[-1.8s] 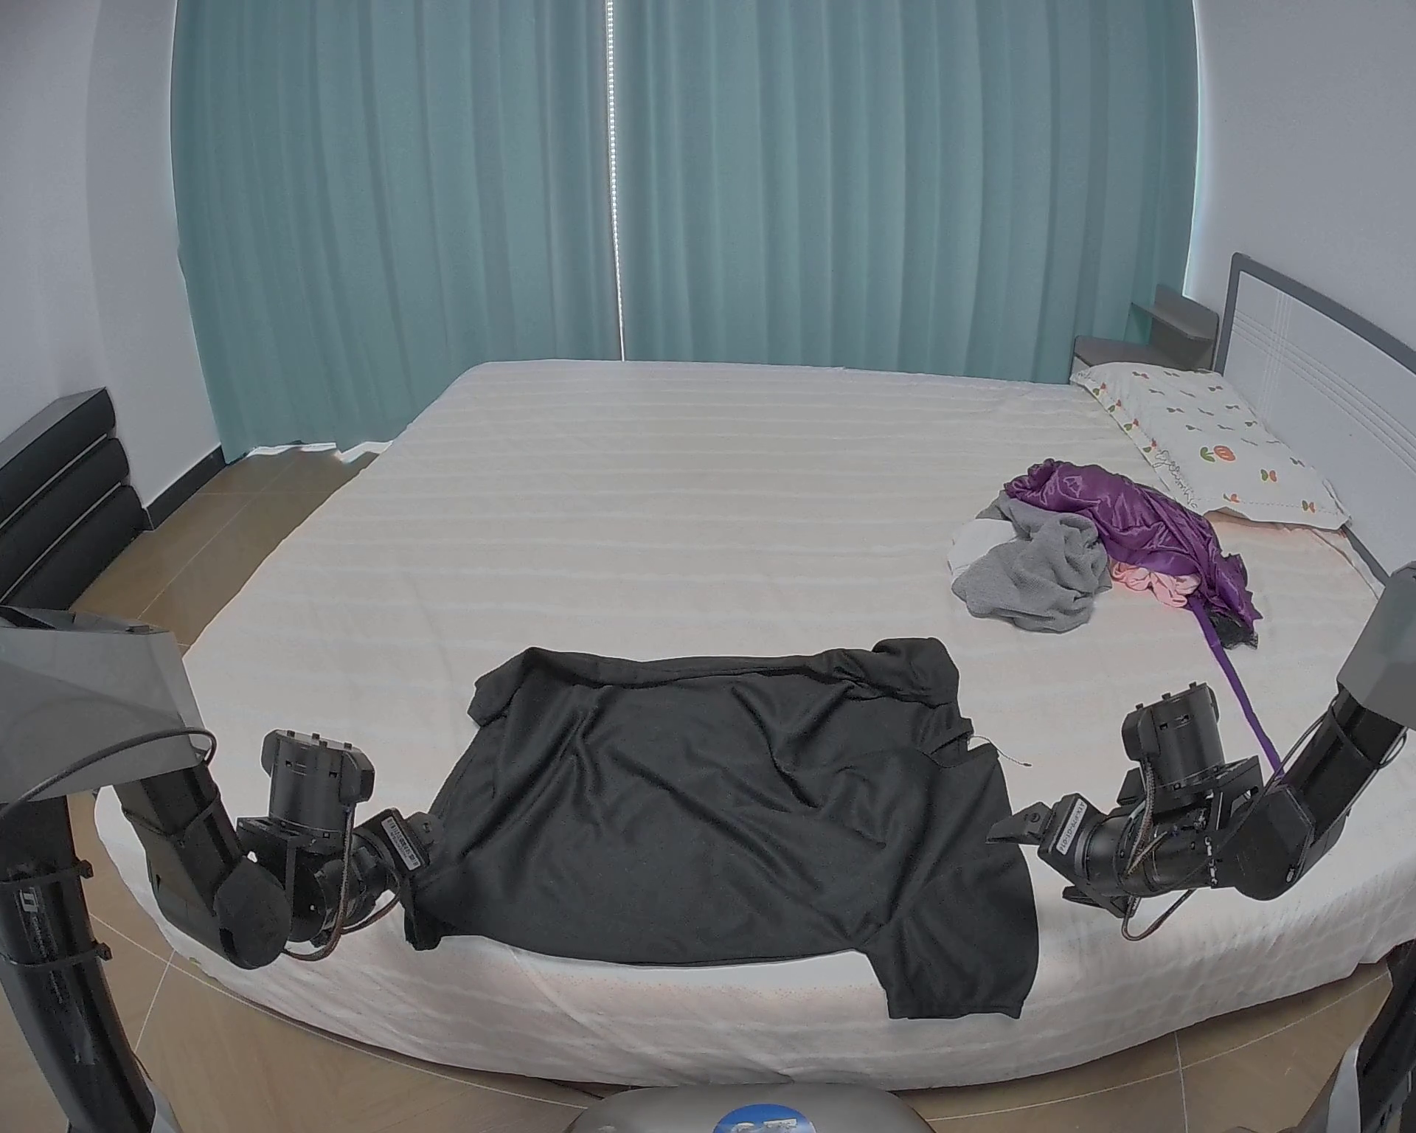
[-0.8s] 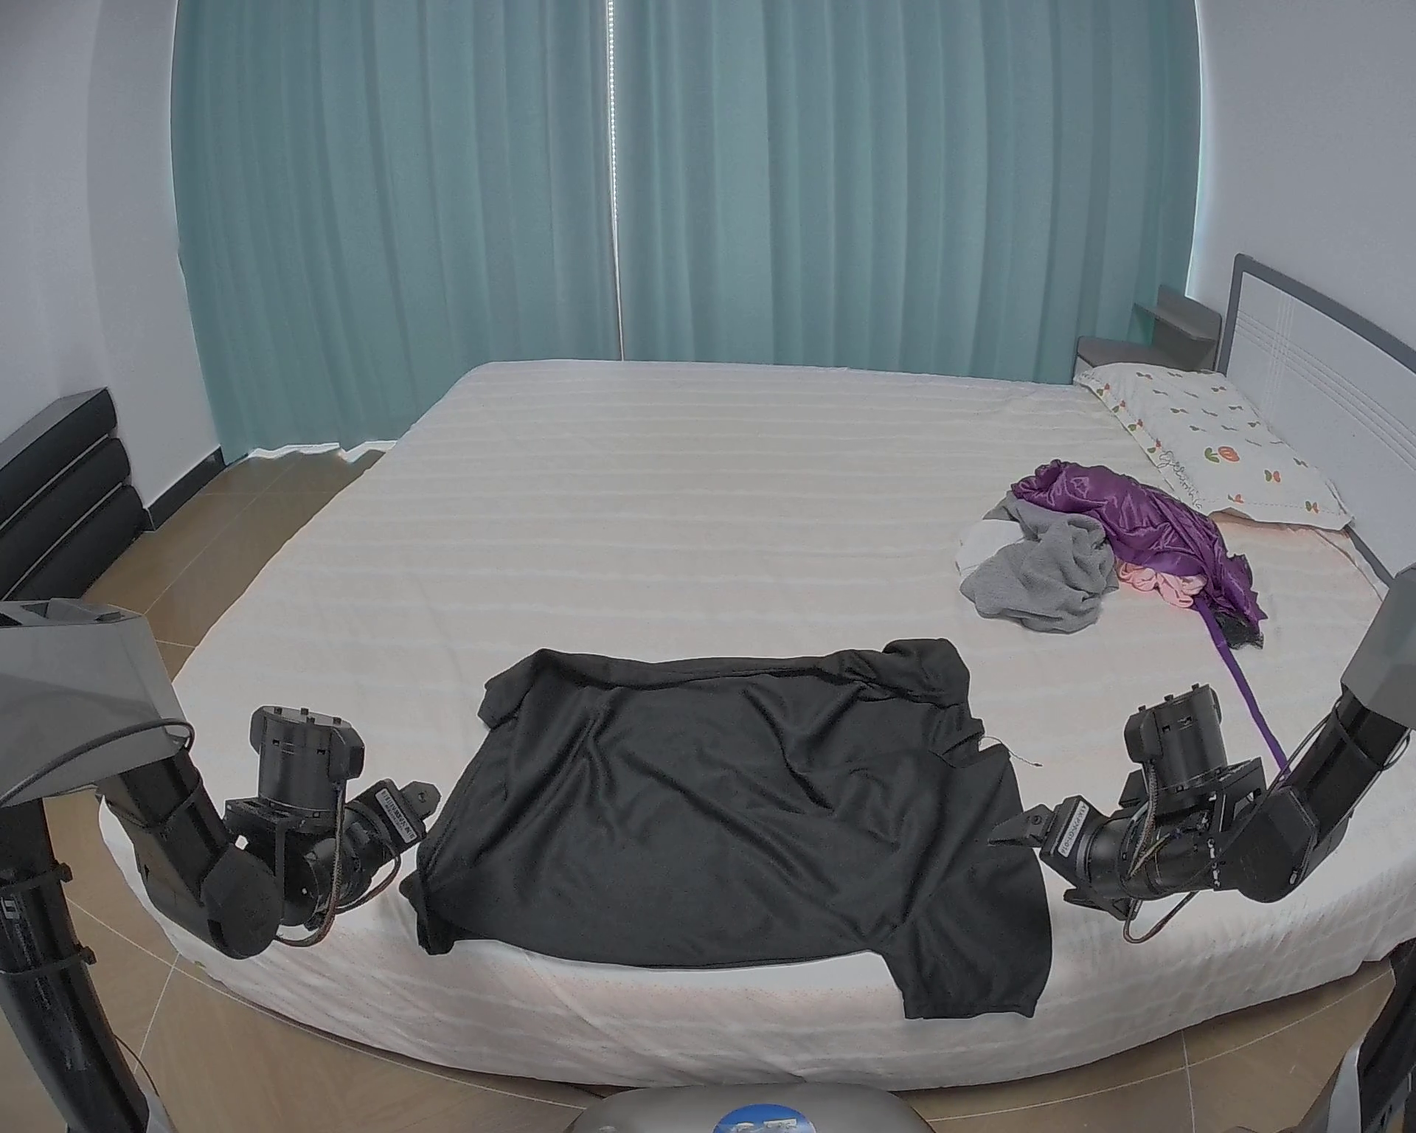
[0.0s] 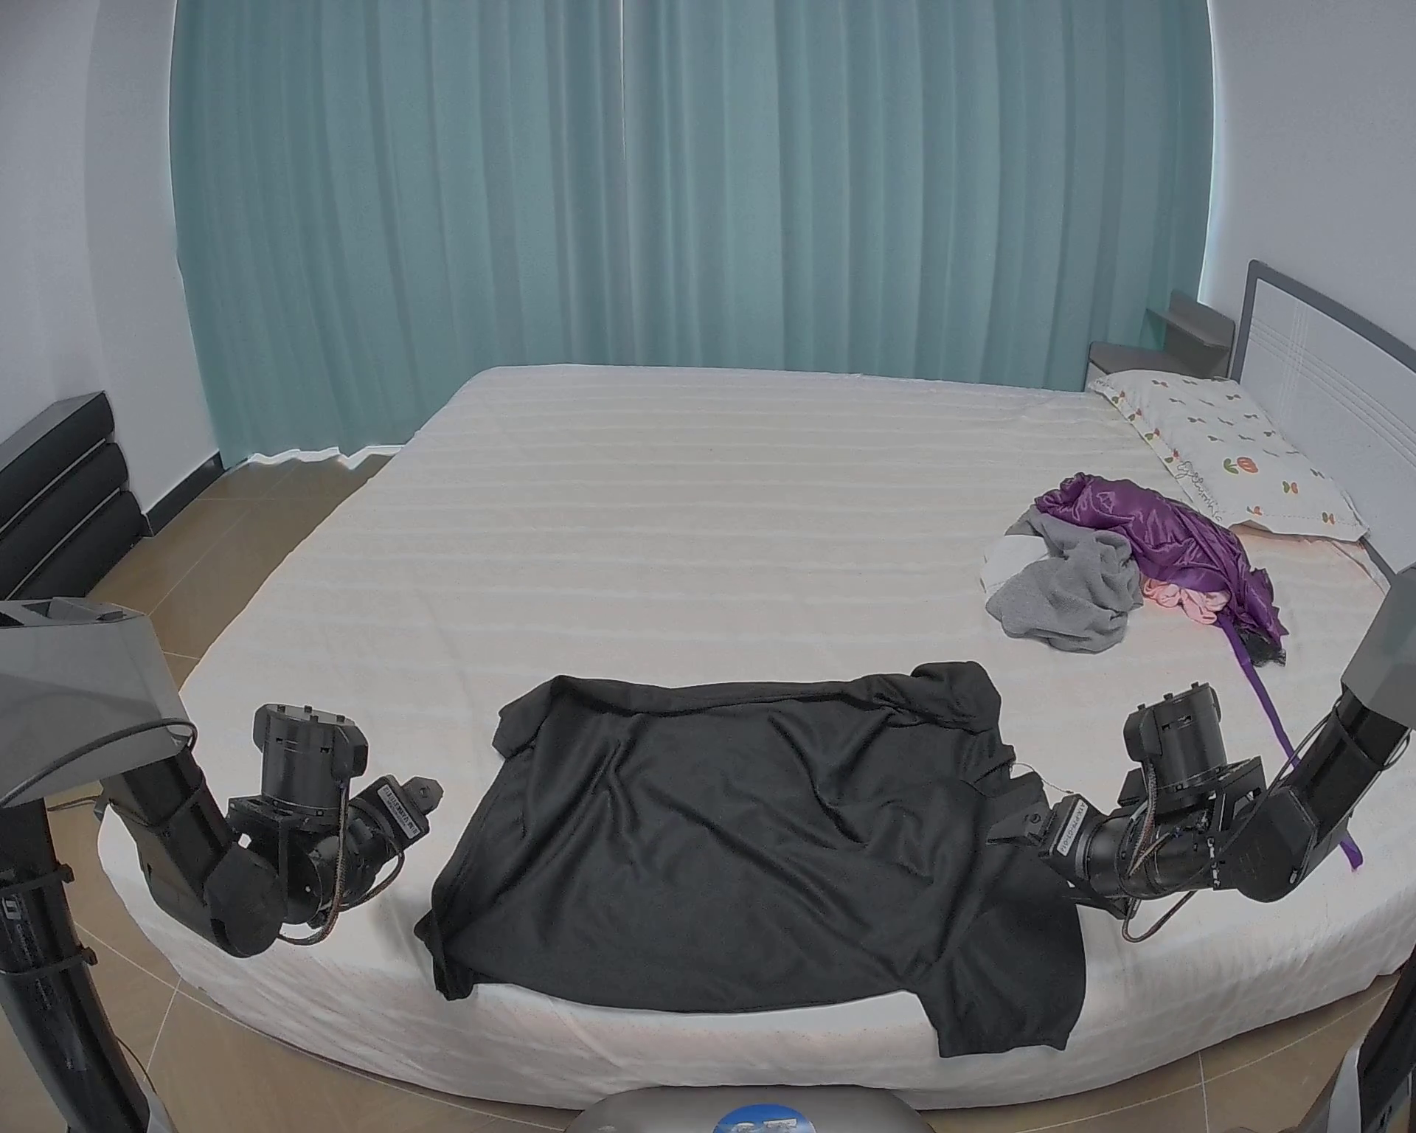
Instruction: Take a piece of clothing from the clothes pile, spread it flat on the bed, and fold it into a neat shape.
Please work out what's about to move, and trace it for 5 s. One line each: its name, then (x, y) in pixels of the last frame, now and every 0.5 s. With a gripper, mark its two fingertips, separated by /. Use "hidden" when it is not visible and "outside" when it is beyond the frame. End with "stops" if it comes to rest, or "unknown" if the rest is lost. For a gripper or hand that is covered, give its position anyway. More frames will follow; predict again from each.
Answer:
black T-shirt: (772, 850) (772, 872) (772, 872) (772, 867) (772, 845) (774, 833) (775, 822) (777, 813) (781, 817) stops
robot's left gripper: (355, 844)/(432, 788) (355, 845)/(432, 790) (360, 849)/(439, 795) (373, 857)/(452, 803) (387, 867)/(467, 814) (391, 873)/(472, 820) (391, 873)/(471, 820) (392, 878)/(473, 825) (397, 883)/(479, 833) (400, 876)/(478, 820) (403, 871)/(477, 810)
robot's right gripper: (994, 838)/(1066, 892) (994, 837)/(1066, 891) (993, 843)/(1065, 896) (1014, 888)/(1090, 926) (1024, 905)/(1103, 929) (1002, 884)/(1077, 901) (1029, 900)/(1060, 907) (1080, 928)/(1085, 928) (1094, 936)/(1110, 938) (1037, 853)/(1103, 884) (1024, 819)/(1080, 869)

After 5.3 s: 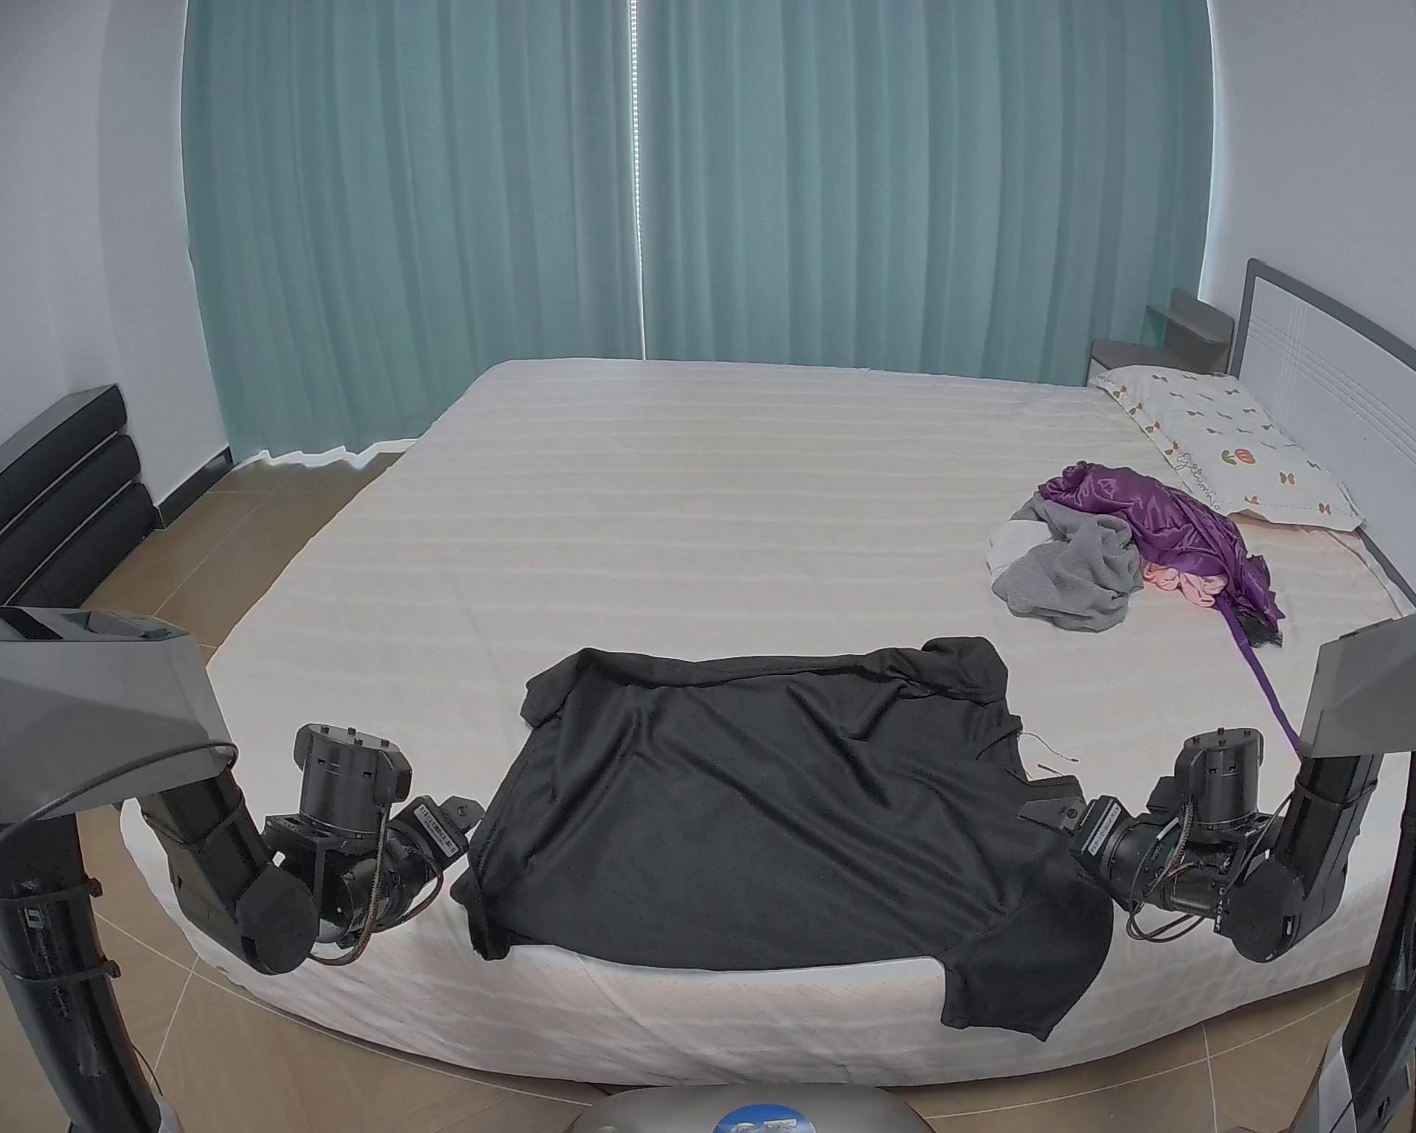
black T-shirt: (801, 819) (806, 840) (812, 861) (812, 874) (812, 874) (812, 872) (806, 862) (800, 854) stops
robot's left gripper: (403, 871)/(477, 809) (411, 867)/(486, 805) (422, 869)/(499, 808) (457, 806)/(530, 743) (504, 746)/(576, 701) (536, 738)/(555, 727) (512, 654)/(517, 651) (489, 636)/(494, 633) (489, 652)/(494, 650) (488, 663)/(493, 661) (487, 670)/(491, 667)
robot's right gripper: (1027, 812)/(1080, 867) (1024, 809)/(1077, 864) (1023, 810)/(1076, 865) (1023, 805)/(1073, 864) (1019, 800)/(1064, 865) (1017, 797)/(1061, 862) (1003, 746)/(1047, 811) (968, 676)/(1019, 737) (924, 682)/(980, 740) (922, 616)/(975, 674) (979, 575)/(1027, 630)

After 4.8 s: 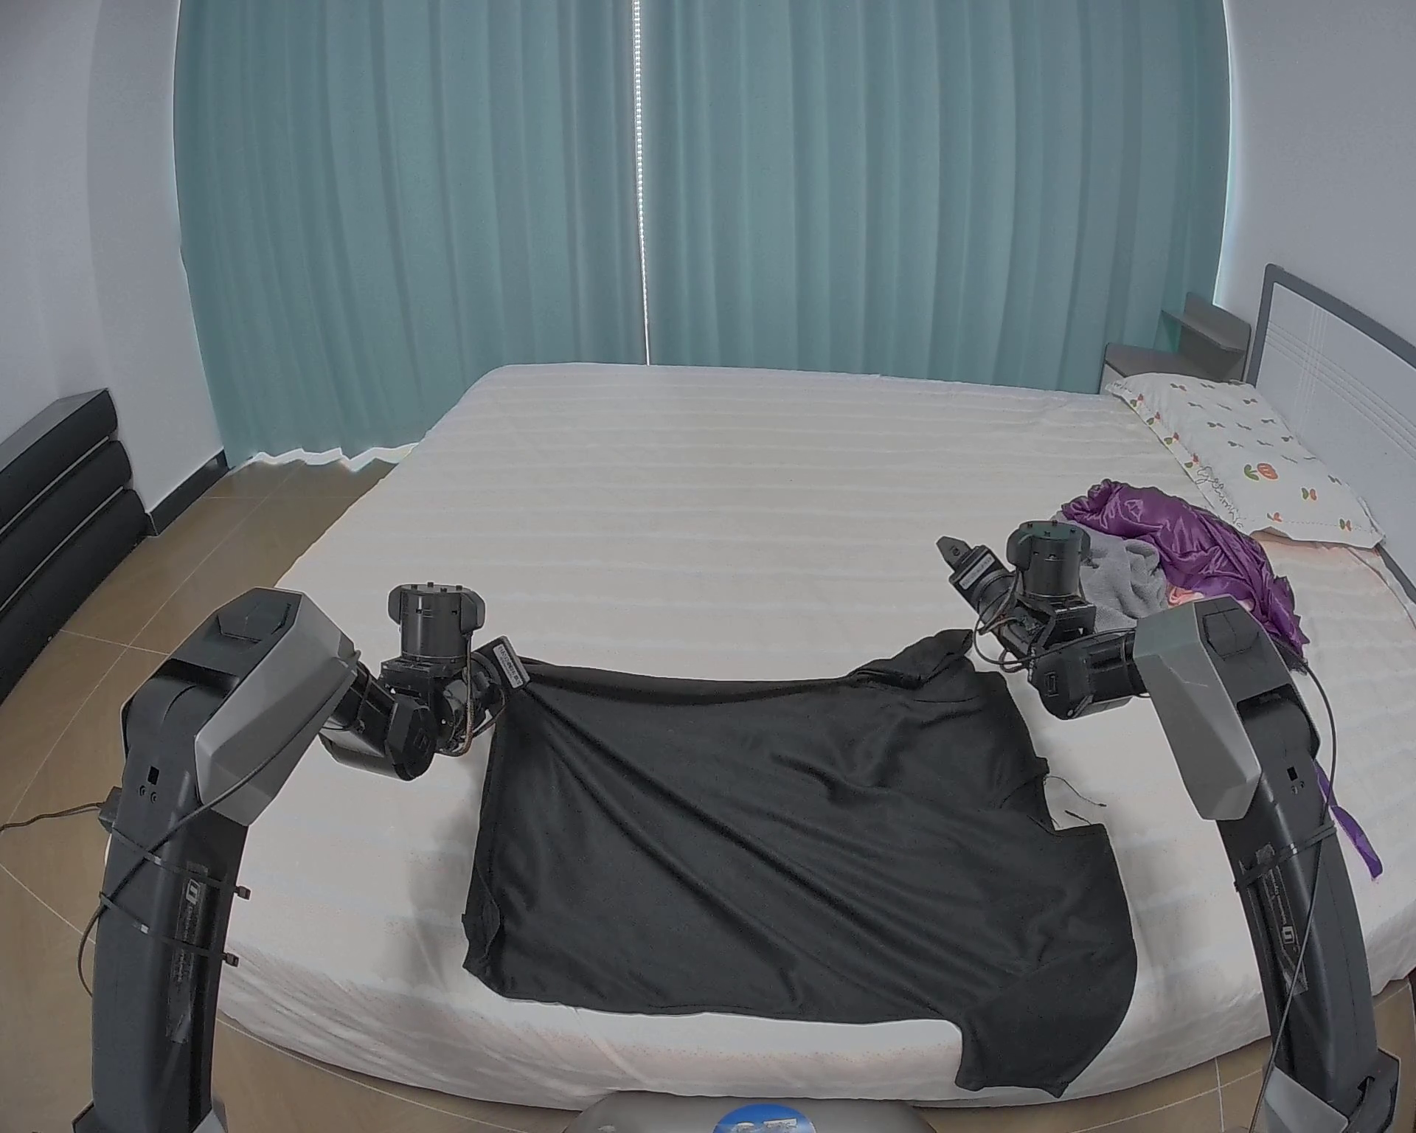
black T-shirt: (801, 850) (801, 851) (801, 852) (802, 845) (804, 839) (806, 840) (807, 841) (808, 841) (808, 841) (814, 825) (819, 817)
robot's left gripper: (487, 667)/(491, 665) (489, 673)/(493, 671) (500, 680)/(504, 678) (499, 680)/(504, 677) (498, 660)/(503, 658) (493, 657)/(497, 655) (465, 692)/(535, 654) (434, 697)/(503, 653) (400, 792)/(471, 736) (403, 871)/(467, 801) (407, 871)/(466, 796)
robot's right gripper: (953, 547)/(1001, 604) (991, 641)/(1038, 694) (983, 655)/(1030, 707) (1005, 667)/(1008, 671) (1048, 603)/(1051, 606) (1041, 599)/(1044, 602) (1004, 608)/(1046, 658) (1027, 645)/(1073, 702) (1053, 738)/(1101, 804) (1059, 808)/(1095, 886) (1054, 819)/(1091, 897)

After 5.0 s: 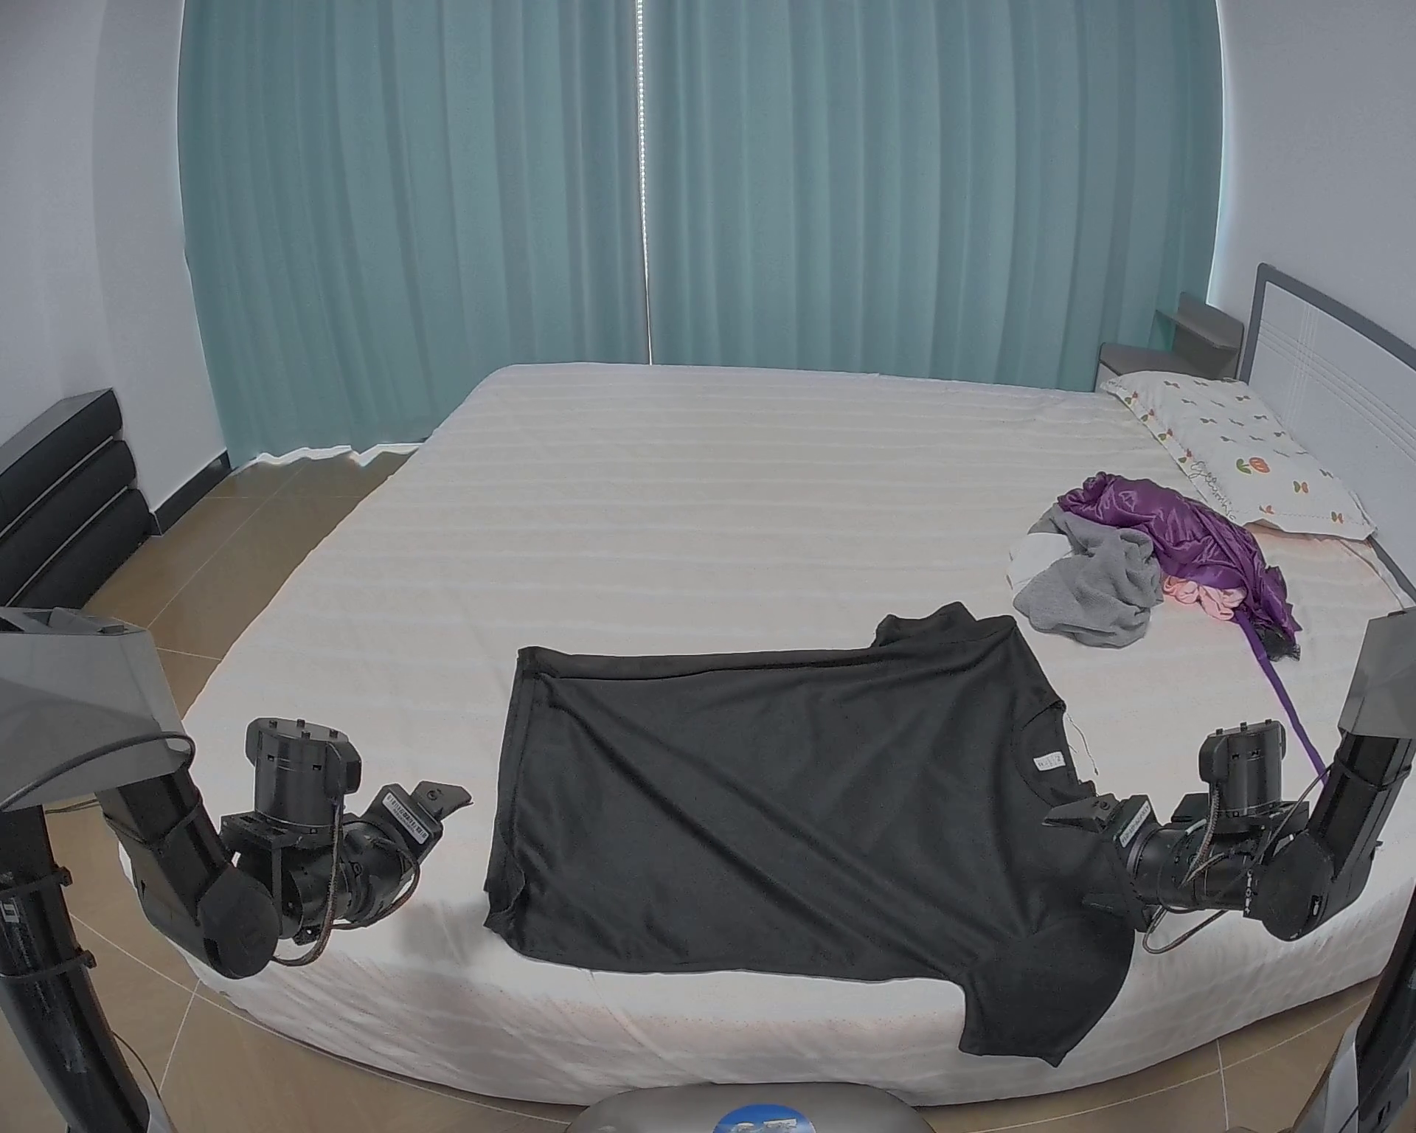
black T-shirt: (819, 817) (774, 826) (755, 837) stops
robot's left gripper: (407, 871)/(466, 796) (406, 866)/(464, 791) (408, 852)/(475, 787) (419, 872)/(495, 823) (415, 898)/(482, 859) (401, 909)/(405, 906) (393, 913)/(396, 910) (376, 934)/(380, 931) (365, 942)/(370, 939) (366, 949)/(370, 946) (366, 956)/(370, 954)
robot's right gripper: (1054, 819)/(1091, 897) (1054, 819)/(1091, 896) (1049, 822)/(1087, 899) (1047, 825)/(1085, 902) (1047, 826)/(1085, 903) (1047, 826)/(1085, 902) (1039, 840)/(1089, 901) (1030, 861)/(1091, 906) (1028, 897)/(1095, 929) (1076, 919)/(1080, 920) (1107, 923)/(1110, 925)

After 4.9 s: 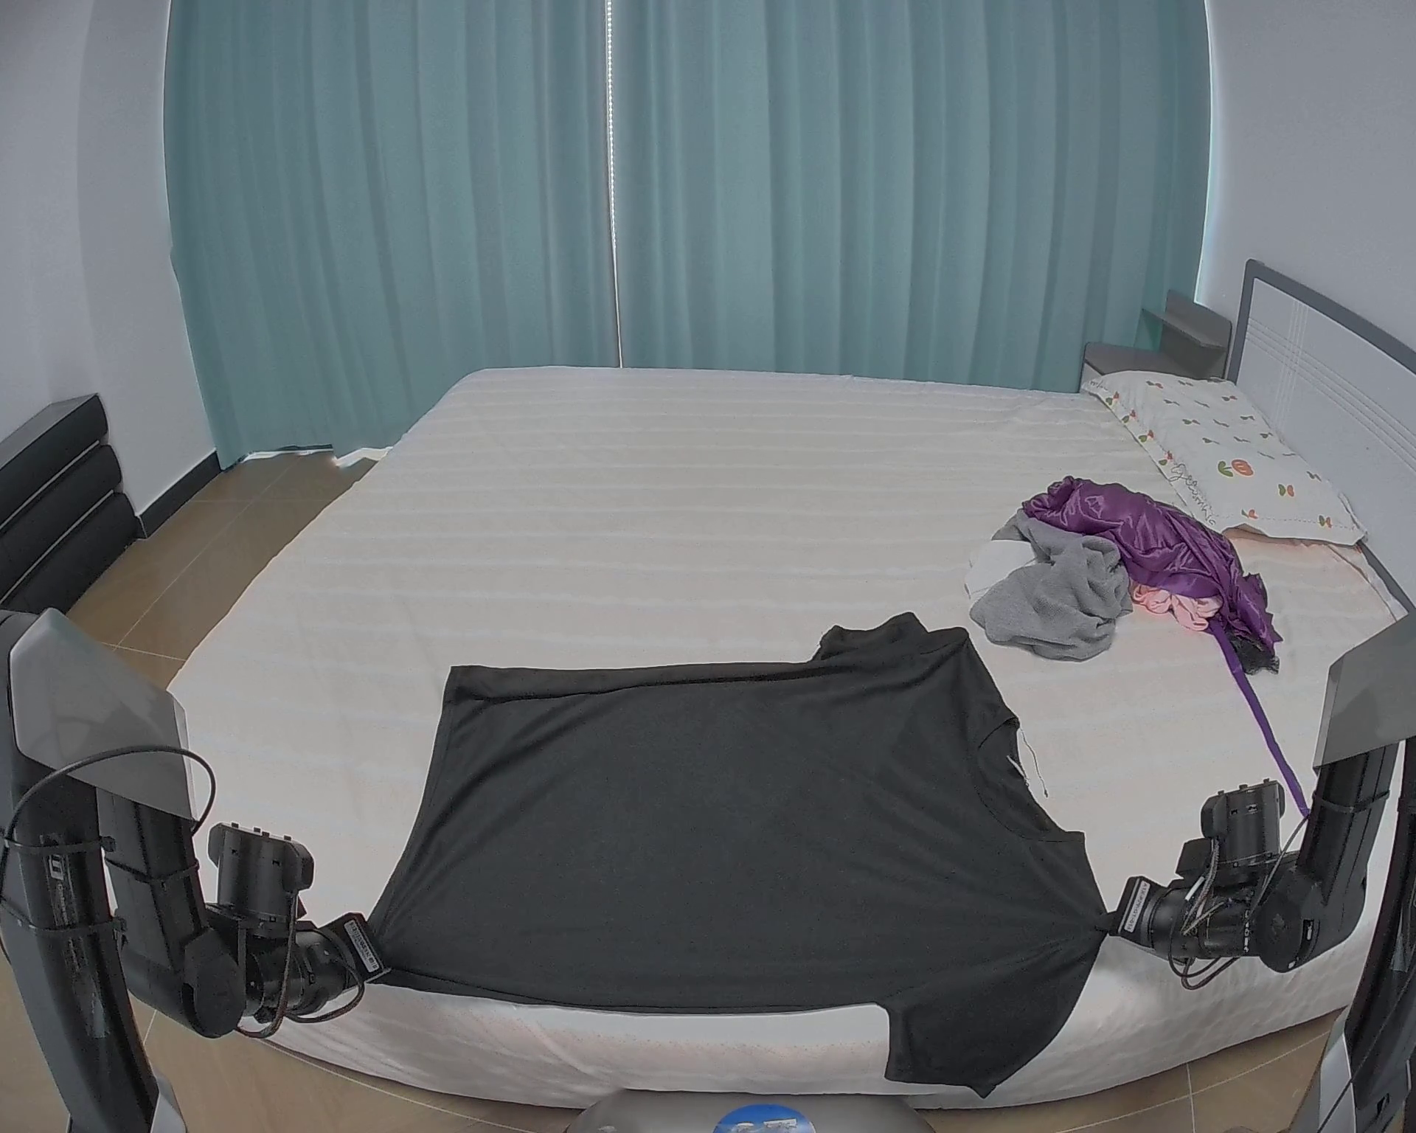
black T-shirt: (748, 843) (746, 845) (746, 847) (746, 852) (748, 873) (759, 876) (763, 880) (757, 882) (750, 884) stops
robot's left gripper: (366, 955)/(370, 953) (368, 957)/(372, 954) (333, 955)/(407, 914) (329, 929)/(398, 880) (330, 924)/(398, 875) (328, 921)/(393, 868) (329, 918)/(394, 865) (336, 920)/(403, 868) (337, 911)/(403, 858) (357, 815)/(421, 758) (412, 689)/(473, 633)
robot's right gripper: (1105, 922)/(1108, 923) (1092, 910)/(1095, 911) (1057, 877)/(1116, 916) (1064, 872)/(1118, 920) (1062, 878)/(1116, 926) (1060, 881)/(1113, 929) (1058, 877)/(1111, 926) (1057, 876)/(1110, 924) (1055, 871)/(1106, 922) (1050, 856)/(1098, 912) (1043, 848)/(1086, 908)

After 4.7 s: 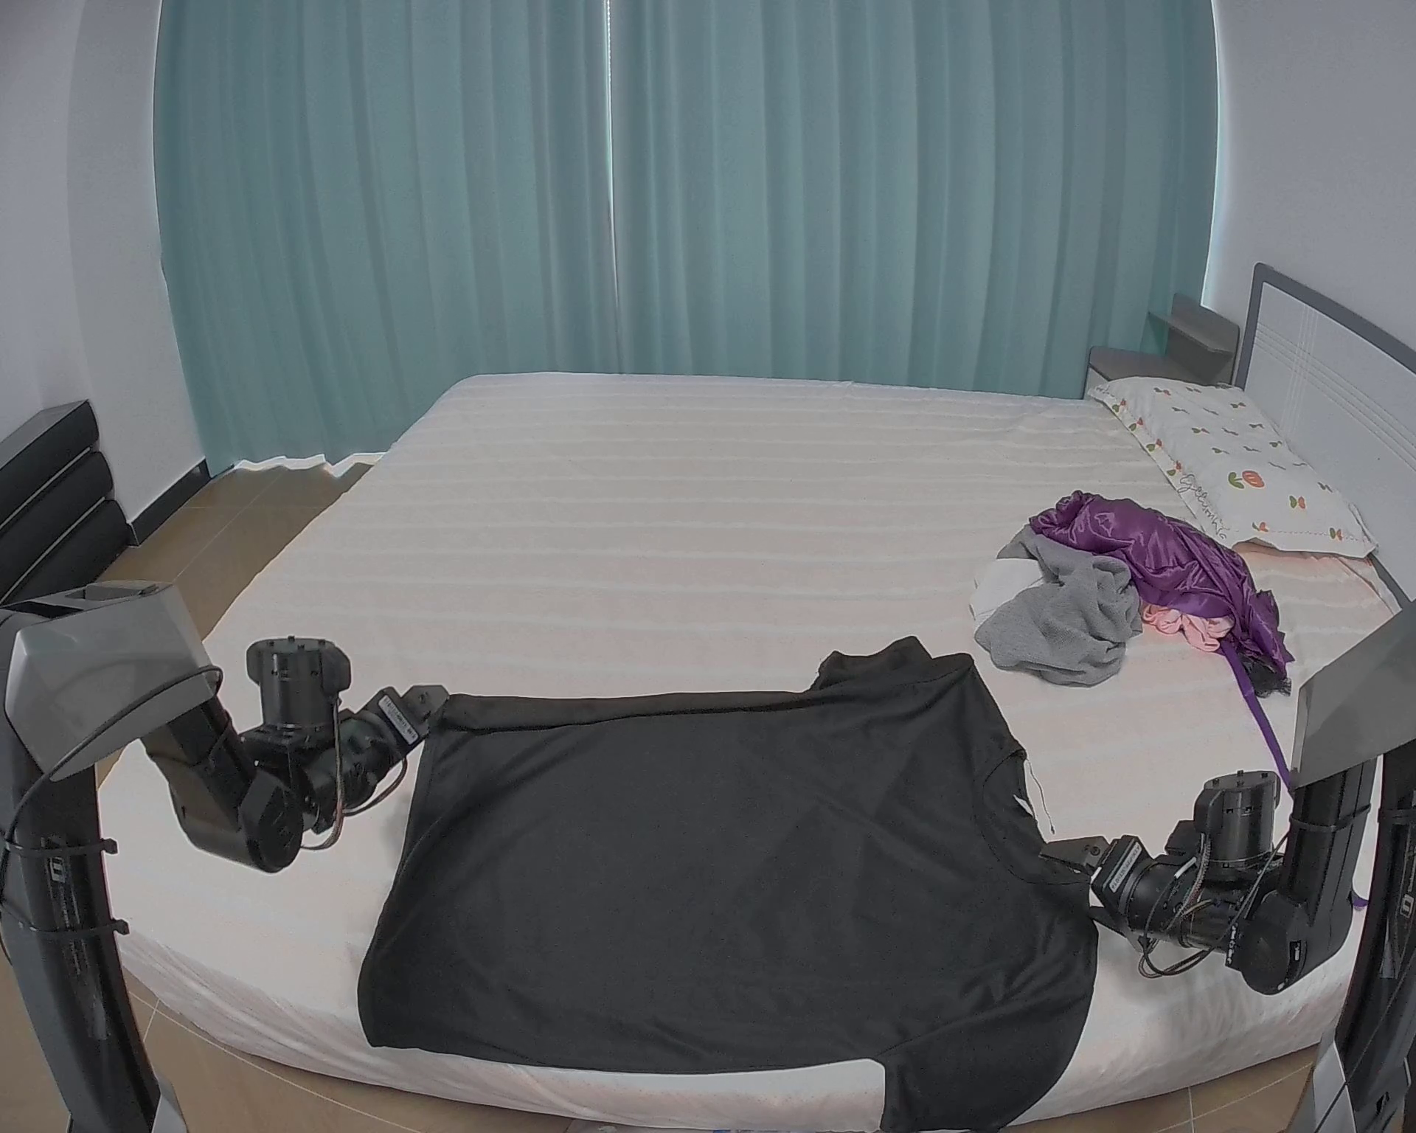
robot's left gripper: (378, 749)/(441, 691) (431, 683)/(491, 630) (424, 704)/(482, 653) (432, 717)/(472, 683) (433, 654)/(436, 651) (413, 688)/(452, 651) (426, 715)/(483, 663) (447, 678)/(450, 675) (429, 646)/(432, 643) (429, 646)/(432, 643) (414, 639)/(417, 636)
robot's right gripper: (1047, 852)/(1092, 910) (1042, 845)/(1083, 907) (1040, 845)/(1081, 907) (1040, 845)/(1082, 907) (1027, 787)/(1067, 848) (988, 724)/(1036, 787) (973, 690)/(1024, 753) (958, 689)/(1014, 743) (946, 658)/(1003, 711) (935, 637)/(993, 684) (935, 641)/(993, 687)

